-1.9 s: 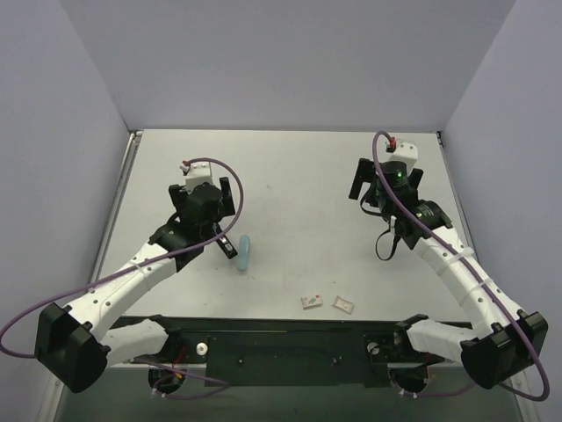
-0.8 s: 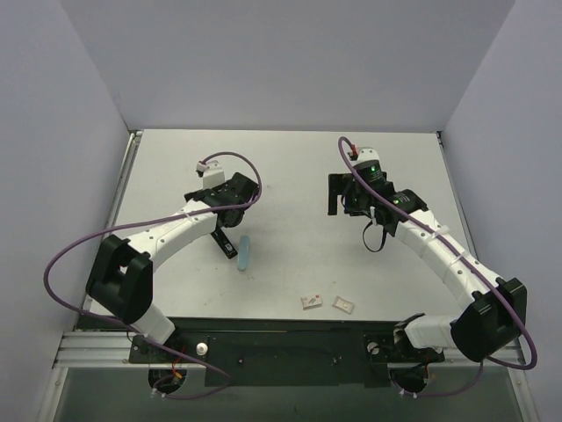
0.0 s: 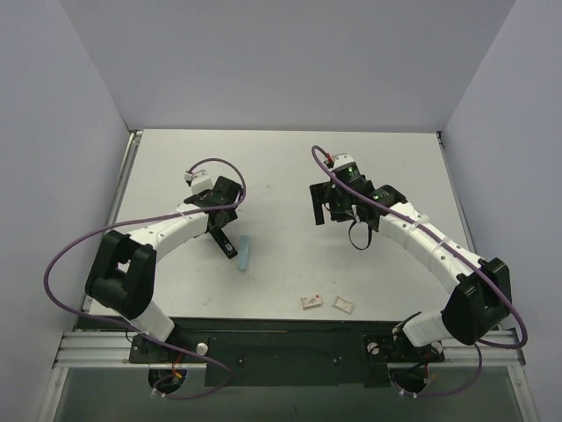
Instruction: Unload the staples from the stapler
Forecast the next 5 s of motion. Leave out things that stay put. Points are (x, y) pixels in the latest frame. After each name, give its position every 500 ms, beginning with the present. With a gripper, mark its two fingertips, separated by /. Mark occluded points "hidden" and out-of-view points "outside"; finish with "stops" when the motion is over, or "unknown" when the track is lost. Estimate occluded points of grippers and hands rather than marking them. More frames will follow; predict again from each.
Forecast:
black stapler: (221, 238) (221, 238) (221, 238) (220, 236) (221, 227) (241, 233) (262, 260) (267, 288) (267, 295) stops
robot's left gripper: (197, 228)/(221, 217) (200, 232)/(222, 220) (204, 228)/(217, 221) (206, 224)/(213, 220) (209, 213)/(218, 210) (230, 212)/(238, 210) (263, 239)/(269, 243) (272, 270)/(274, 278) (272, 278)/(273, 287) stops
robot's right gripper: (317, 217)/(349, 209) (317, 218)/(348, 209) (313, 221)/(344, 211) (311, 225)/(342, 213) (314, 228)/(343, 217) (319, 233)/(349, 219) (314, 268)/(334, 243) (300, 287)/(308, 256) (288, 293)/(291, 263) (282, 291)/(284, 271) (281, 291)/(281, 287)

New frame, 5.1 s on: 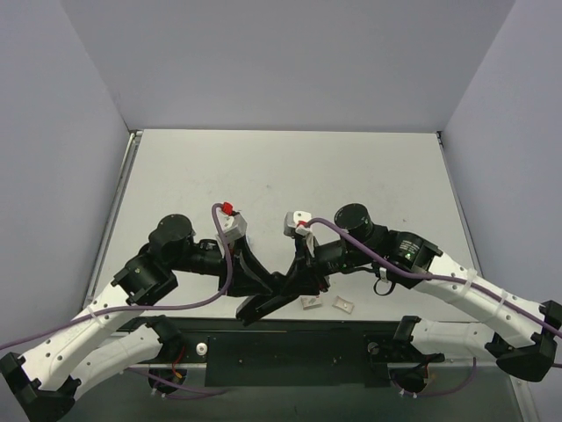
black stapler: (267, 298) (265, 294) (265, 294) (265, 293) (264, 290) (268, 280) (270, 269) (270, 261) (271, 256) (272, 252) (274, 245)
robot's left gripper: (273, 280)/(272, 289) (274, 274)/(273, 284) (275, 273)/(274, 283) (269, 268)/(269, 278) (268, 264)/(268, 274) (269, 256)/(270, 266) (270, 246)/(273, 255) (271, 238)/(276, 245) (273, 233)/(278, 240) (276, 229)/(281, 235) (275, 216)/(281, 221)
robot's right gripper: (281, 292)/(281, 287) (282, 290)/(282, 284) (284, 292)/(285, 286) (292, 305)/(291, 299) (293, 303)/(293, 295) (303, 291)/(308, 272) (301, 252)/(302, 250) (288, 238)/(290, 237) stops

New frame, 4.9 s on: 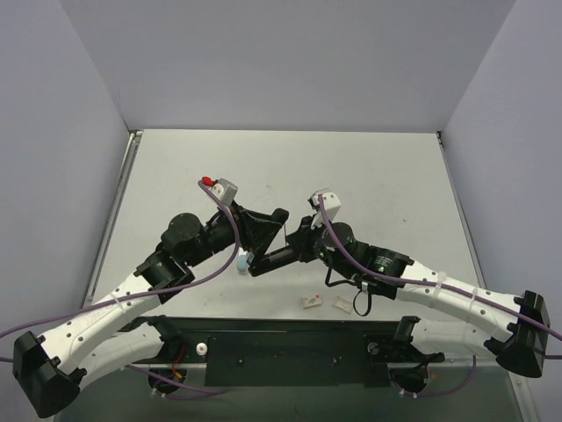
black stapler: (273, 246) (278, 237) (281, 229) (287, 218) (288, 214) (287, 211) (275, 213) (266, 217) (259, 222) (253, 230) (252, 240)
small strip of staples: hidden hidden hidden (298, 276) (329, 276) (342, 277) (342, 277) hidden hidden hidden hidden
robot's left gripper: (274, 217)/(280, 222) (279, 204)/(286, 208) (286, 187)/(293, 191) (298, 169)/(306, 172) (302, 170)/(310, 173) (293, 168)/(302, 172) (274, 171)/(283, 175) (261, 177)/(270, 181) (248, 183)/(257, 184) (240, 192)/(248, 193) (242, 217)/(249, 219)
robot's right gripper: (286, 238)/(288, 237) (281, 237)/(283, 236) (279, 239)/(281, 239) (280, 234)/(282, 233) (281, 230)/(282, 229) (285, 228)/(287, 227) (298, 230)/(300, 229) (310, 248)/(312, 247) (287, 274)/(289, 273) (283, 263)/(284, 262) (288, 253)/(290, 252)

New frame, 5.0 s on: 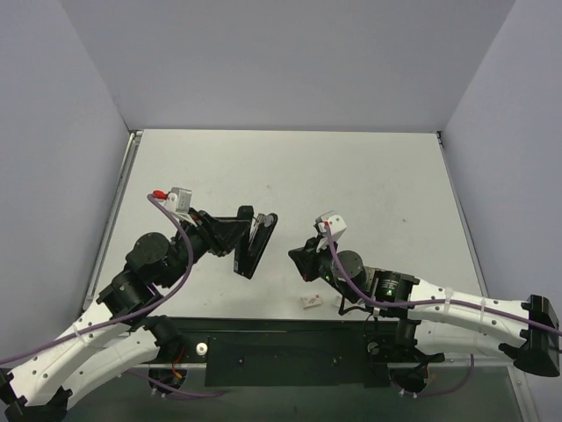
black stapler: (252, 241) (255, 257) (261, 275) (263, 286) (263, 292) (266, 309) (267, 294) (260, 254) (238, 217) (216, 198) (213, 194)
robot's left gripper: (242, 219)/(249, 221) (248, 234)/(254, 238) (259, 253)/(262, 261) (262, 266)/(262, 276) (265, 272)/(262, 283) (275, 293)/(271, 304) (275, 281)/(275, 291) (263, 226)/(271, 231) (237, 190)/(248, 192) (208, 183)/(219, 183) (206, 181)/(215, 181)
robot's right gripper: (289, 252)/(291, 251) (295, 262)/(297, 261) (290, 290)/(291, 288) (281, 298)/(281, 295) (272, 294)/(271, 291) (248, 283)/(248, 280) (275, 260)/(275, 258) (312, 236)/(314, 235) (321, 236)/(323, 235) (318, 244)/(320, 243) (316, 247)/(318, 246)

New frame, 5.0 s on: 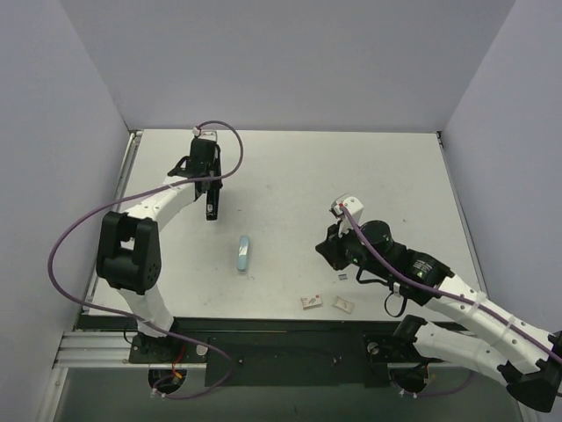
light blue stapler: (243, 253) (243, 253) (243, 253) (243, 253) (243, 253) (243, 253) (243, 253) (243, 253) (246, 255) (259, 259) (276, 277)
robot's left gripper: (206, 182)/(215, 181) (209, 183)/(218, 182) (207, 186)/(220, 186) (202, 186)/(225, 187) (222, 182)/(247, 185) (229, 222)/(255, 225) (229, 238)/(255, 241) (232, 246)/(249, 249) (238, 246)/(248, 248) (256, 244)/(265, 247) (278, 264)/(284, 270)
robot's right gripper: (316, 247)/(318, 245) (310, 250)/(312, 249) (308, 253)/(317, 247) (308, 254)/(318, 247) (310, 257)/(323, 249) (313, 269)/(329, 257) (313, 271)/(330, 259) (311, 273)/(328, 262) (308, 273)/(325, 262) (307, 278)/(322, 265) (299, 293)/(308, 272)

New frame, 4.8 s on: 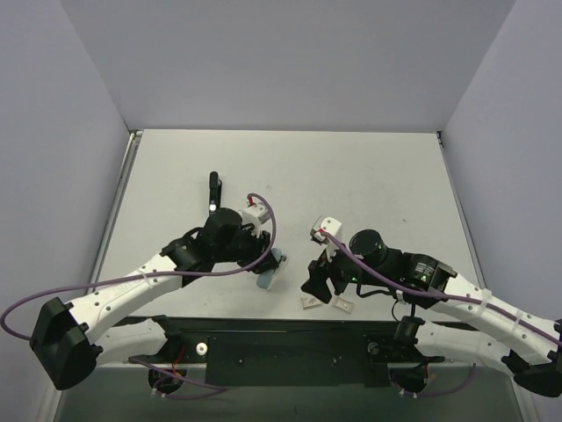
light blue stapler: (272, 269) (283, 291) (283, 302) (282, 306) (281, 309) (279, 312) (276, 313) (273, 313) (274, 308) (278, 294) (283, 274)
robot's left gripper: (270, 259)/(278, 264) (286, 279)/(290, 287) (287, 292)/(289, 302) (287, 294)/(288, 304) (286, 296)/(287, 307) (286, 298)/(286, 309) (282, 298)/(282, 309) (280, 298)/(281, 308) (282, 287)/(283, 299) (283, 277)/(286, 288) (286, 255)/(292, 264)
robot's right gripper: (302, 287)/(314, 268) (295, 295)/(302, 273) (296, 301)/(300, 279) (297, 303)/(298, 291) (294, 304)/(294, 294) (291, 305)/(292, 298) (289, 308)/(289, 302) (288, 312)/(288, 306) (292, 324)/(292, 318) (305, 301)/(308, 286) (301, 269)/(302, 267)

